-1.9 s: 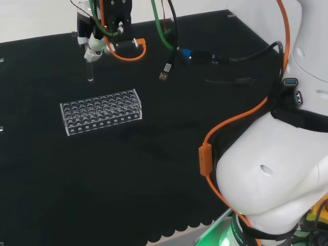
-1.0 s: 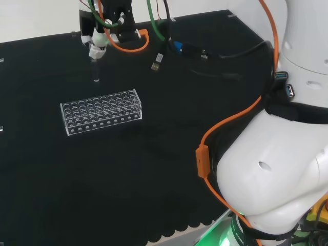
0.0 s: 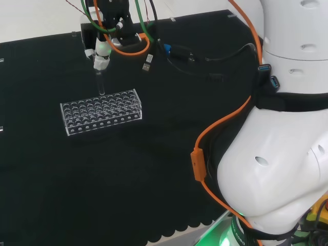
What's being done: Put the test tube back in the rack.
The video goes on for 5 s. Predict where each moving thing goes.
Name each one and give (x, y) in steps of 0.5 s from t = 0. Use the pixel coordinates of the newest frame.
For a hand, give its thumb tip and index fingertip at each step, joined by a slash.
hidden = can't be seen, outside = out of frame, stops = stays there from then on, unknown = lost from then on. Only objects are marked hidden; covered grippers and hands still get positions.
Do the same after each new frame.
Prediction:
clear test tube: (99, 79) (102, 81) (105, 82) (107, 83) (107, 84) (107, 86) (108, 86) (110, 86) (109, 88) (109, 90) (109, 92)
black and white robot hand: (99, 69)/(97, 63) (102, 72)/(100, 66) (105, 73)/(103, 68) (107, 74)/(105, 69) (107, 76)/(105, 70) (108, 78)/(106, 72) (109, 78)/(106, 72) (110, 77)/(108, 72) (110, 79)/(107, 74) (109, 82)/(105, 76) (108, 84)/(104, 78)

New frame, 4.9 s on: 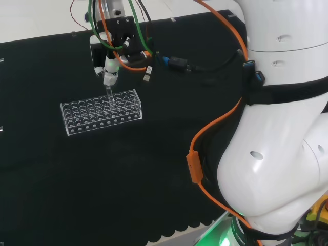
clear test tube: (109, 92) (109, 93) (110, 95) (110, 96) (110, 98) (111, 100) (111, 100) (112, 100) (112, 102) (112, 104) (112, 105)
black and white robot hand: (108, 84)/(105, 78) (108, 86)/(104, 79) (108, 87)/(104, 81) (108, 89)/(105, 83) (108, 90)/(106, 85) (108, 92)/(106, 86) (109, 91)/(107, 86) (110, 92)/(108, 86) (111, 93)/(108, 87) (111, 95)/(108, 88) (111, 96)/(108, 90)

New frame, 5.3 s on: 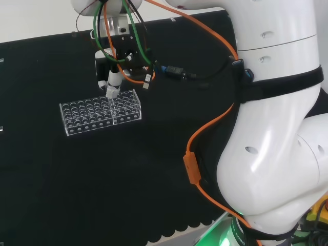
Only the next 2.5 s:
black and white robot hand: (111, 97)/(108, 91) (110, 98)/(107, 91) (107, 95)/(106, 90) (106, 98)/(99, 85) (107, 98)/(96, 80) (107, 91)/(95, 71)

